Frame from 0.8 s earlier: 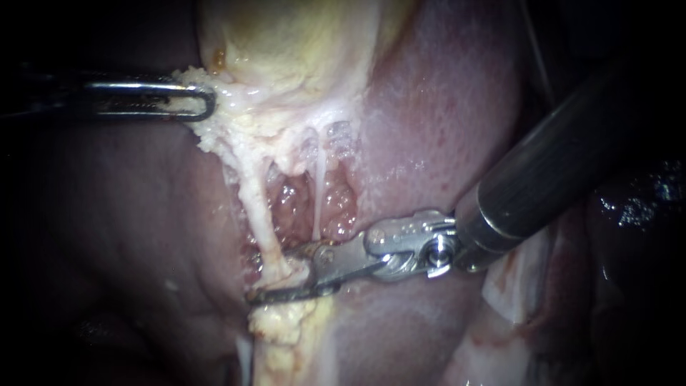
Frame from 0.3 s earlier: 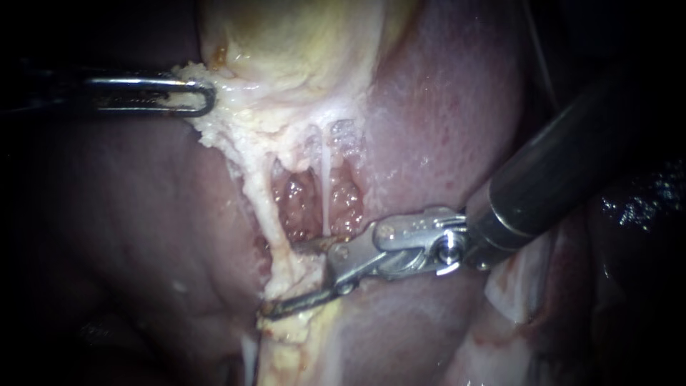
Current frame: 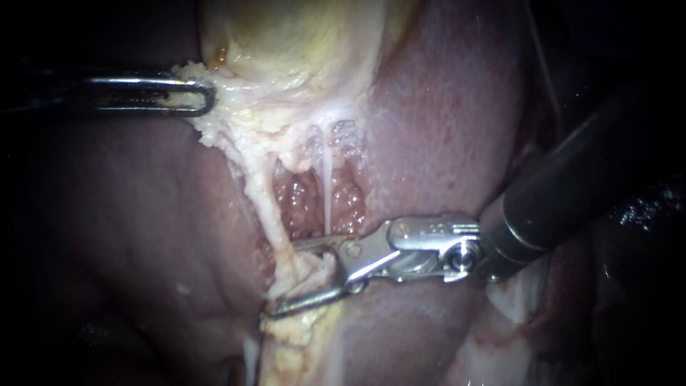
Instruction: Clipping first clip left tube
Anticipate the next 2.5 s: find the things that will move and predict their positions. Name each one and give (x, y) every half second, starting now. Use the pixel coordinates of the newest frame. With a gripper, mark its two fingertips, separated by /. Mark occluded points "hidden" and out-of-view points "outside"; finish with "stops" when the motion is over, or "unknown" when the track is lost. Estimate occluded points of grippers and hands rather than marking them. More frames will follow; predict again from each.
thick white duct: (273, 223) (269, 228) (251, 225) (251, 227) stops
surgical clip: (296, 278) (296, 289) (250, 282) (253, 286) stops
right gripper: (265, 313)/(269, 254) (267, 333)/(258, 269) (220, 318)/(208, 263) (222, 322)/(210, 267) (221, 319)/(211, 276) (219, 312)/(210, 288)

